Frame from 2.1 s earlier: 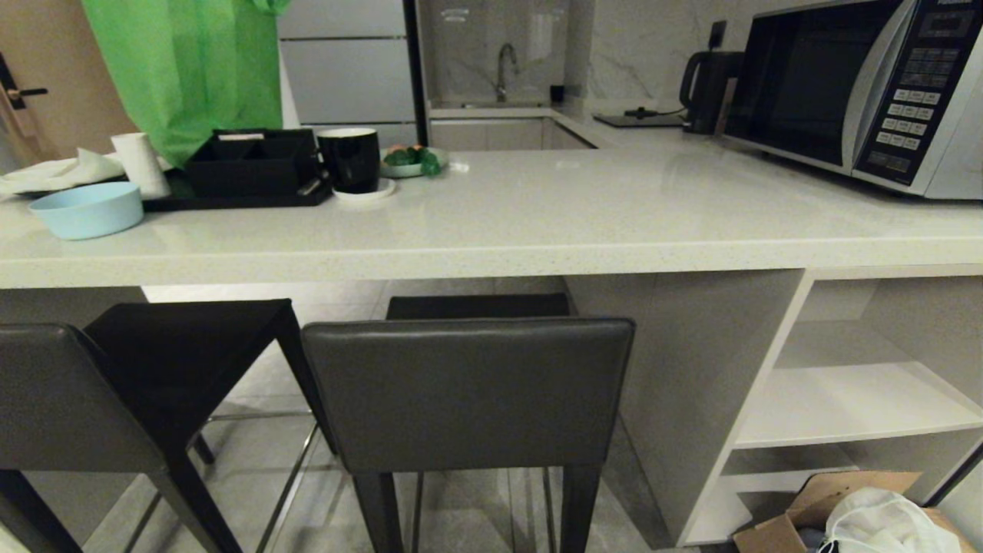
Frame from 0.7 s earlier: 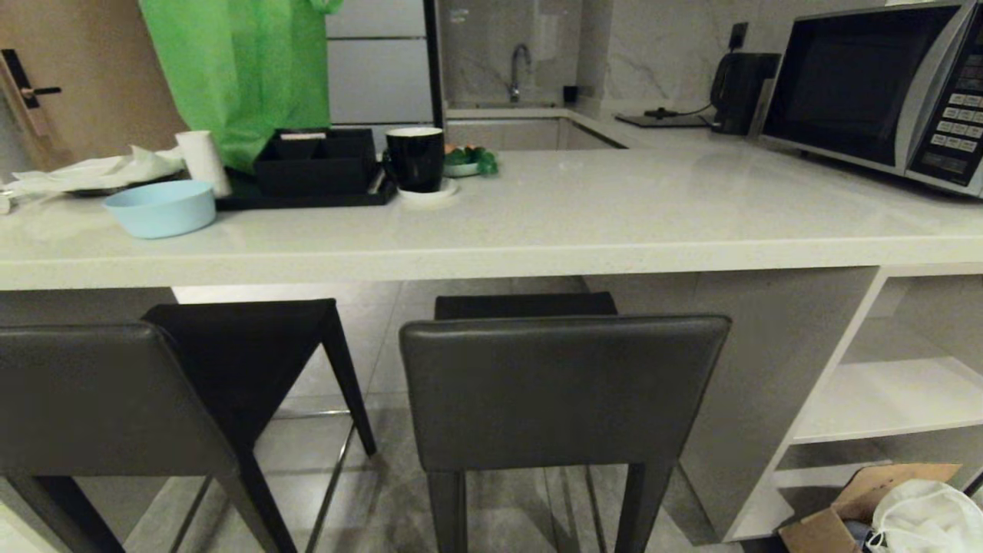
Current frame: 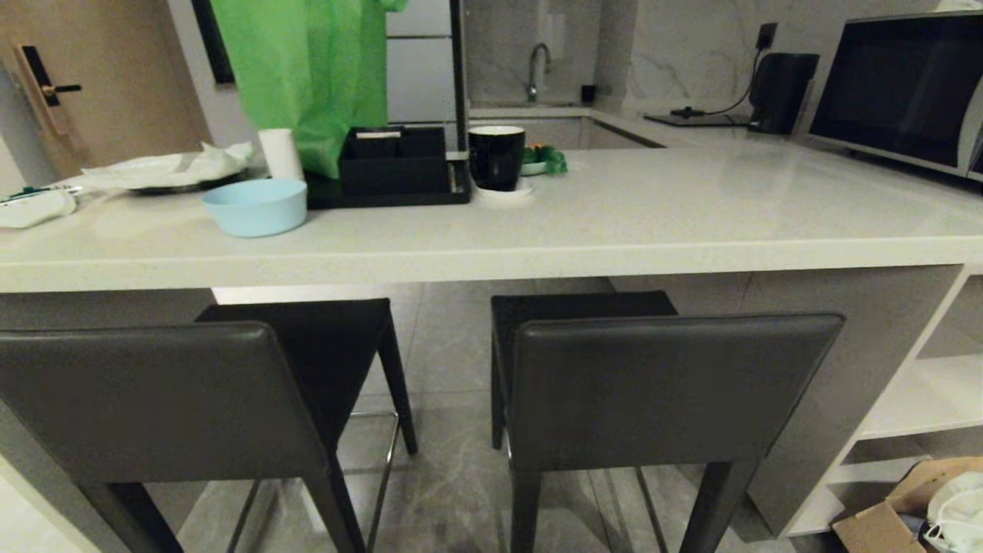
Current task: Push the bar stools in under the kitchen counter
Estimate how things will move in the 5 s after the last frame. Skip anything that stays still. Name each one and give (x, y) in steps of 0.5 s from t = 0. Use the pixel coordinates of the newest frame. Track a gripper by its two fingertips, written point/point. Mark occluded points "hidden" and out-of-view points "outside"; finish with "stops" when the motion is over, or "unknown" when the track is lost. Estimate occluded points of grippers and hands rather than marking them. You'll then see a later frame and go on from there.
dark grey leather bar stool: (207, 419) (253, 421) (309, 422) (378, 422) (432, 422) stops
dark grey leather bar stool: (657, 416) (716, 415) (769, 415) (806, 415) (826, 413) stops
robot's left gripper: outside outside outside outside outside outside outside (101, 454)/(151, 457) (196, 472)/(248, 502) (232, 416)/(253, 470) (256, 394)/(265, 446)
robot's right gripper: outside outside outside outside outside outside outside (909, 490)/(941, 480) outside/(861, 496) (786, 533)/(781, 450) (703, 483)/(707, 407)

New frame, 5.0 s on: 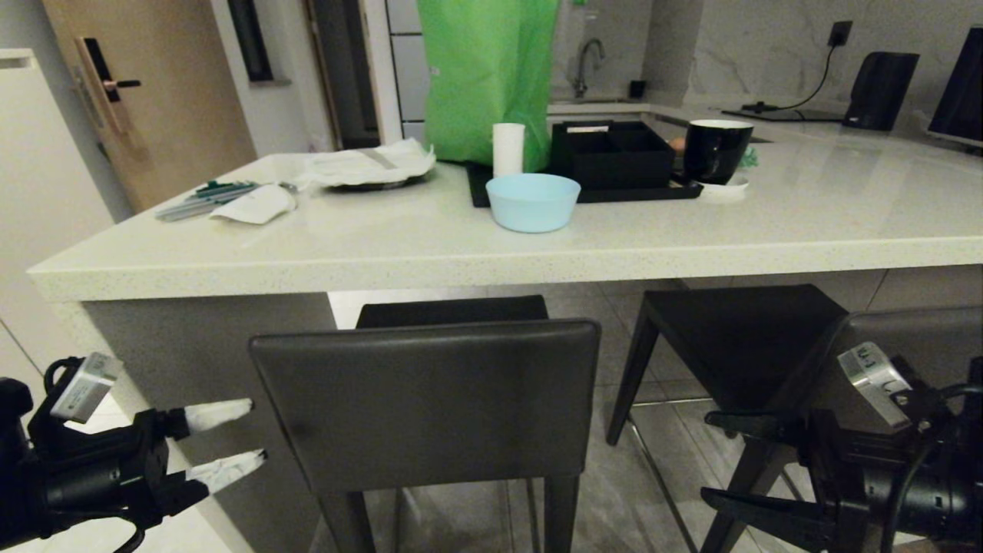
dark grey leather bar stool: (826, 413) (826, 413) (826, 413) (826, 413) (826, 413) (806, 392) (785, 371) (760, 347) (732, 321) (720, 310) (720, 310)
robot's left gripper: (256, 394)/(265, 446) (267, 381)/(281, 428) (281, 365)/(292, 410) (299, 367)/(308, 414) (312, 367)/(319, 416) (313, 368)/(326, 414) (319, 373)/(333, 421) (320, 374)/(333, 423) (319, 374)/(332, 423) (318, 369)/(331, 419) (326, 374)/(336, 429)
robot's right gripper: (703, 483)/(707, 407) (656, 459)/(667, 394) (597, 436)/(612, 373) (558, 415)/(579, 359) (543, 420)/(564, 362) (539, 417)/(561, 360) (537, 420)/(559, 363) (536, 422)/(558, 365) (538, 423)/(559, 366) (546, 406)/(574, 356) (559, 376)/(592, 337)

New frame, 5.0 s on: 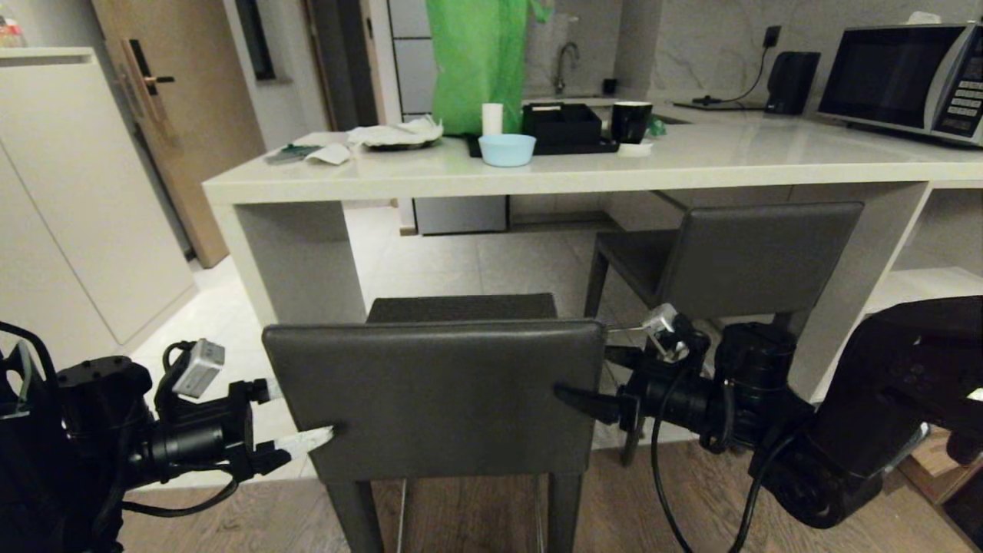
robot's left gripper: (326, 374)/(336, 429) (322, 373)/(328, 433) (242, 350)/(265, 388) (81, 295)/(124, 312) (19, 272)/(59, 263) outside/(82, 243) (33, 295)/(139, 310) outside/(105, 517) (9, 500)/outside outside outside
robot's right gripper: (559, 376)/(592, 337) (561, 367)/(596, 330) (587, 381)/(622, 337) (683, 344)/(741, 308) (852, 314)/(939, 302) outside outside outside outside outside outside

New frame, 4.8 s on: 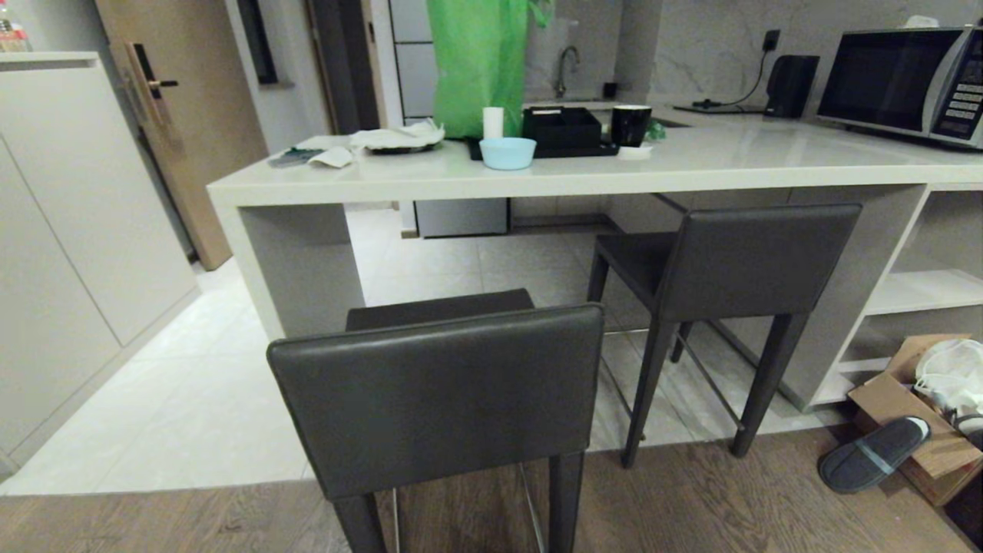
dark grey leather bar stool: (441, 418) (441, 418) (441, 418) (441, 418) (430, 418) (361, 418) (294, 418) (234, 418) (192, 418) (161, 418) (148, 420)
dark grey leather bar stool: (720, 310) (720, 310) (720, 310) (720, 310) (716, 311) (681, 313) (643, 313) (605, 313) (569, 313) (527, 315) (507, 316)

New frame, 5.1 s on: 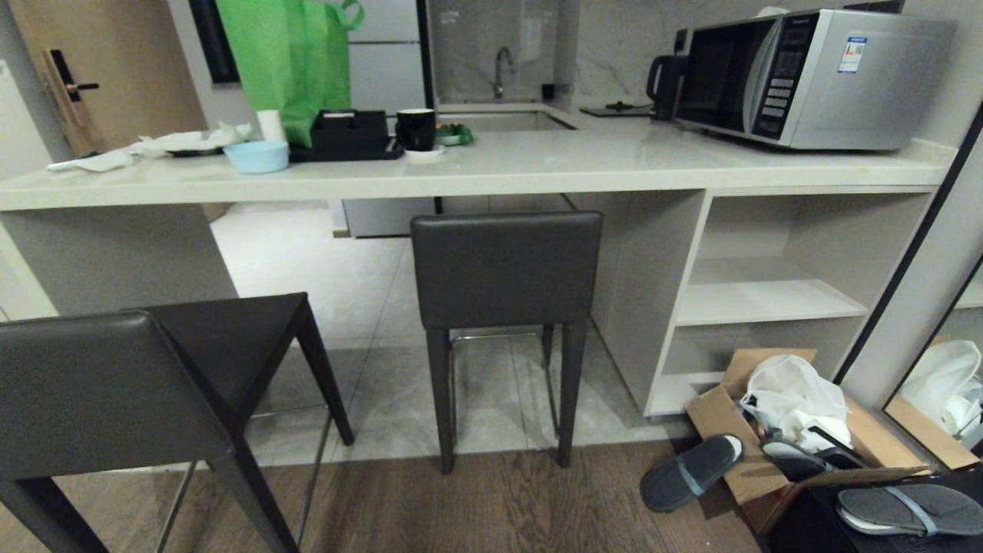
dark grey leather bar stool: (146, 421) (142, 435) (131, 450) (118, 468) (108, 489) (92, 511) (79, 529) stops
dark grey leather bar stool: (504, 316) (506, 330) (510, 356) (517, 388) (525, 420) (534, 460) (540, 488) stops
robot's left gripper: outside outside outside outside outside outside outside outside outside (87, 537)/(88, 540) outside
robot's right gripper: outside outside outside outside outside outside outside outside outside (966, 541)/(966, 539) outside

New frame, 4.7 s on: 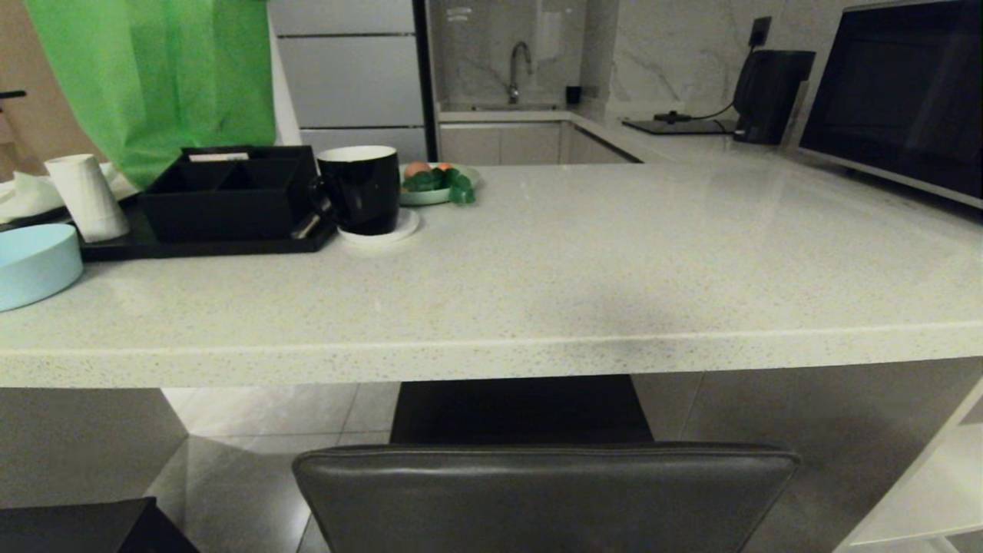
robot's left gripper: outside outside (307, 530)/(307, 533) (310, 509)/(319, 551) (313, 450)/(336, 505) (327, 446)/(351, 508) (333, 450)/(359, 512) (337, 445)/(363, 511) (349, 454)/(371, 533) (354, 430)/(377, 511) (357, 440)/(381, 517)
robot's right gripper: outside outside/(811, 551) (764, 514)/(763, 512) outside/(757, 514) (753, 529)/(748, 462) outside/(760, 483) outside/(831, 486) (750, 547)/(771, 477) (716, 523)/(717, 448) outside/(665, 464) (665, 547)/(658, 455)

